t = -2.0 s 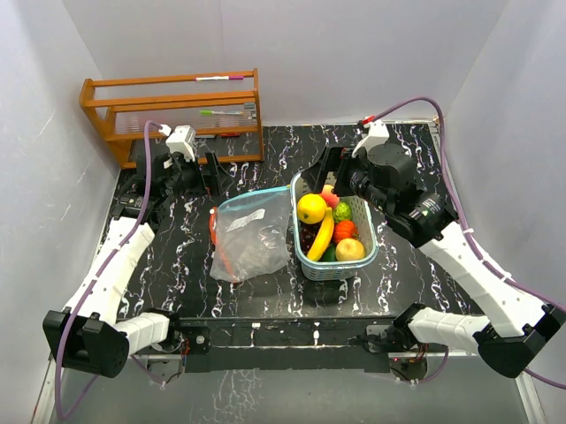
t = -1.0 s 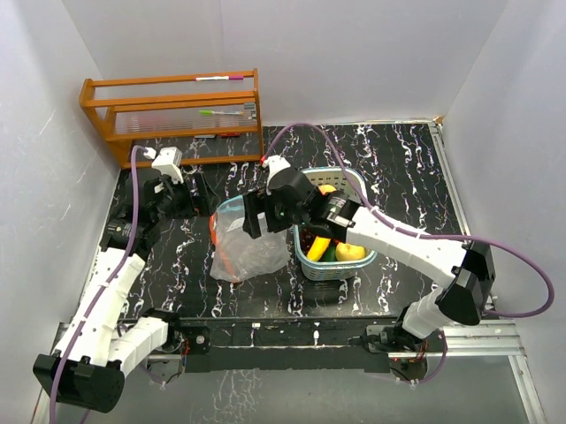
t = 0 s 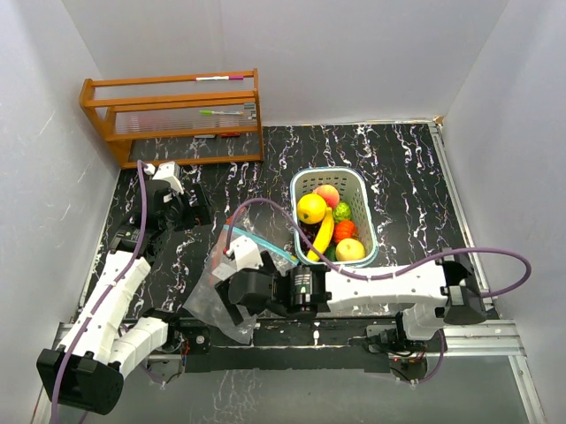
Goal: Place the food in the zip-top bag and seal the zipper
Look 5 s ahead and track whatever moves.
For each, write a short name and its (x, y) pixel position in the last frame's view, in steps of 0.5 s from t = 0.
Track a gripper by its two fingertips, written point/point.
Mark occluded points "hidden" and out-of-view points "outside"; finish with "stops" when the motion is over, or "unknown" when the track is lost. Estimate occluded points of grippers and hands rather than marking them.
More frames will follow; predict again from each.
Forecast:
clear zip-top bag with blue zipper: (239, 283) (239, 283) (239, 283) (240, 275) (244, 247) (247, 209) (245, 225) (237, 227) stops
clear zip-top bag with orange zipper: (246, 250) (246, 250) (246, 250) (246, 250) (247, 251) (251, 253) (243, 261) stops
robot's left gripper: (183, 215)/(213, 209) (185, 215)/(215, 208) (188, 215)/(218, 209) (190, 214)/(219, 208) (199, 207)/(226, 200) (213, 193)/(234, 183) (222, 200)/(237, 188) (224, 200)/(238, 189) (227, 201)/(237, 194) (234, 200)/(236, 199) (235, 202)/(235, 202)
robot's right gripper: (229, 305)/(259, 284) (254, 223)/(280, 207) (243, 254)/(257, 237) (242, 260)/(249, 251) (251, 241)/(252, 239) (249, 197)/(251, 196) (260, 221)/(262, 220) (241, 219)/(243, 218) (230, 216)/(232, 214) (223, 221)/(225, 219) (220, 228)/(236, 213)

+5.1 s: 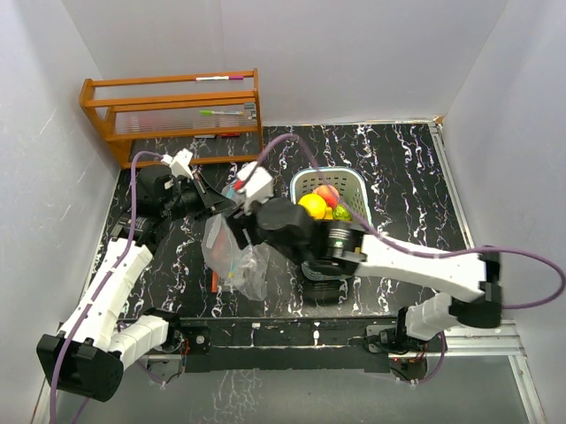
clear zip-top bag with blue zipper: (233, 228) (233, 229) (234, 224) (239, 217) (243, 220) (223, 211) (222, 218) (223, 222) stops
clear zip-top bag with orange zipper: (241, 262) (241, 262) (241, 262) (247, 261) (270, 255) stops
yellow banana: (323, 235) (323, 235) (323, 235) (323, 235) (323, 235) (323, 235) (323, 235) (322, 236) (296, 235) (263, 234) (239, 229)
robot's left gripper: (234, 203)/(235, 203) (235, 203)/(236, 202) (236, 201)/(237, 200) (217, 189)/(218, 189) (211, 200)/(212, 199) (204, 187)/(205, 187) (212, 193)/(213, 192) (217, 198)/(218, 197) (219, 197)/(220, 197) (222, 198)/(223, 198) (224, 199)/(225, 199)
robot's right gripper: (227, 221)/(248, 204) (259, 217)/(285, 206) (246, 218)/(268, 211) (279, 209)/(282, 209) (269, 212)/(291, 204) (289, 205)/(321, 197) (321, 219)/(351, 219) (322, 220)/(332, 219) (325, 198)/(333, 197) (274, 194)/(280, 191) (241, 184)/(247, 181)

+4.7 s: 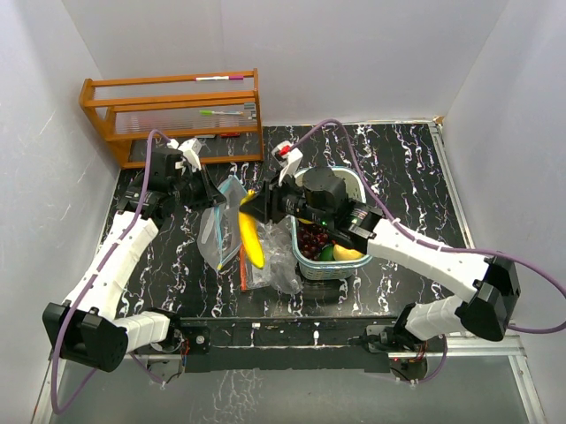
yellow banana: (249, 231) (231, 227) (225, 229) (222, 235) (220, 236) (220, 236) (220, 236) (220, 236) (220, 236) (218, 239) (217, 244)
round bright yellow fruit: (310, 208) (310, 208) (310, 208) (310, 208) (310, 208) (310, 208) (313, 209) (315, 207) (254, 214) (232, 213) (224, 228)
robot's right gripper: (242, 204)/(248, 201) (228, 186)/(235, 183) (231, 199)/(240, 196) (215, 201)/(243, 191) (298, 184)/(329, 185) (302, 198)/(335, 202) (298, 204)/(327, 209) (312, 199)/(336, 203) (238, 218)/(259, 207) (222, 212)/(246, 203) (227, 214)/(259, 204)

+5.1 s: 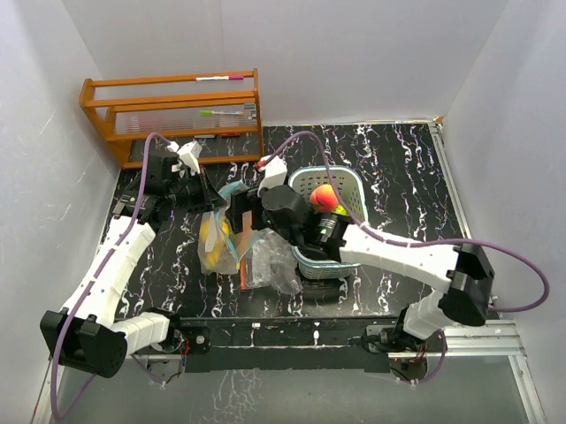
pink-red peach: (325, 198) hidden (324, 198) hidden (332, 190) (284, 200) (243, 222) (218, 250) stops
robot's right gripper: (227, 211)/(259, 200) (288, 189)/(323, 191) (313, 193)/(345, 200) (313, 196)/(344, 201) (319, 197)/(343, 200) (268, 206)/(294, 199) (227, 222)/(256, 209) (247, 214)/(283, 204) (314, 228)/(350, 229) (326, 244)/(361, 243) (334, 250)/(357, 248)

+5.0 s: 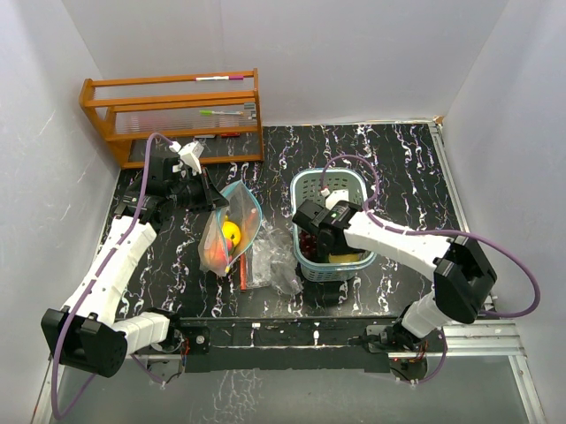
clear zip-top bag with blue zipper: (228, 229) (228, 229) (228, 229) (230, 229) (233, 230) (241, 226) (250, 222) (257, 201) (258, 191) (260, 188) (263, 183)
yellow banana: (217, 244) (217, 244) (217, 244) (217, 244) (218, 245) (227, 242) (236, 239) hidden hidden hidden hidden
round bright yellow fruit: (227, 235) (227, 235) (227, 235) (228, 236) (229, 238) (236, 235) (244, 232) (254, 209) (258, 197) (259, 195) (262, 193)
pink-red peach: (218, 250) (218, 250) (218, 250) (218, 251) (218, 253) (227, 250) (237, 247) (245, 218) (247, 203) stops
pale yellow apple: (345, 252) (307, 232) (268, 213) (251, 218) (240, 231) (246, 226) (253, 221) (263, 201) (266, 191) (268, 188) (270, 185)
robot's left gripper: (227, 202)/(227, 202) (227, 202)/(227, 202) (227, 202)/(228, 202) (227, 202)/(228, 202) (228, 202)/(229, 202) (232, 202)/(233, 202) (229, 195)/(238, 194) (228, 206)/(249, 211) (220, 210)/(242, 213) (232, 196)/(243, 201) (232, 201)/(245, 210)
robot's right gripper: (334, 250)/(357, 248) (317, 213)/(343, 213) (248, 199)/(269, 193) (225, 198)/(246, 191) (233, 194)/(263, 185) (247, 216)/(266, 212) (274, 195)/(276, 195) (288, 179)/(290, 180) (282, 174)/(284, 175) (282, 168)/(284, 168) (286, 165)/(287, 165)

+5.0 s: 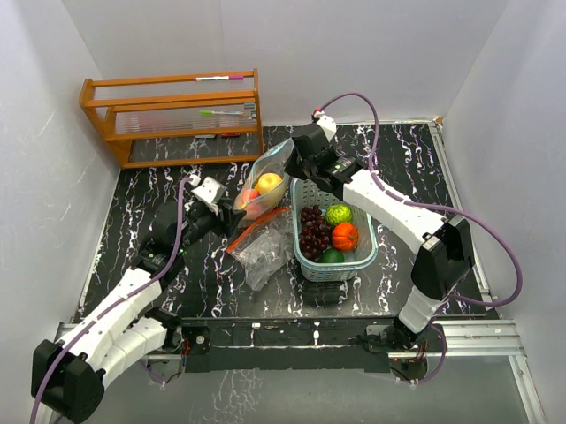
clear zip-top bag with blue zipper: (264, 183) (262, 187) (258, 197) (254, 205) (251, 211) (245, 214) (240, 216) (242, 217) (245, 217) (243, 218) (240, 219)
clear zip-top bag with orange zipper: (263, 247) (263, 248) (264, 256) (266, 264) stops
yellow banana: hidden hidden (244, 226) (243, 229) (241, 233) (233, 235) (225, 238) (227, 238) (230, 239) (228, 240) (225, 241)
round bright yellow fruit: (262, 193) (261, 198) (258, 213) (258, 221) (259, 222) (251, 226) (242, 230) (245, 230) (248, 230) (247, 231) (244, 232)
pink-red peach: (250, 201) (247, 204) (241, 213) (239, 218) (238, 220) (230, 222) (222, 224) (225, 225) (227, 226) (225, 226) (222, 227)
pale yellow apple: (270, 185) (268, 187) (265, 193) (266, 198) (268, 200) (263, 204) (258, 208) (262, 208) (265, 208) (263, 209) (261, 211)
robot's left gripper: (232, 201)/(245, 210) (239, 202)/(240, 202) (240, 195)/(241, 196) (252, 193)/(253, 194) (240, 192)/(241, 194) (219, 189)/(221, 191) (237, 195)/(238, 196) (228, 194)/(229, 196) stops
robot's right gripper: (285, 165)/(287, 165) (282, 165)/(284, 166) (285, 173)/(300, 170) (275, 188)/(286, 167) (251, 200)/(255, 179) (237, 193)/(237, 172) (235, 194)/(234, 176) (232, 192)/(229, 178) (228, 192)/(225, 180) (226, 192)/(225, 189) (230, 191)/(229, 188)

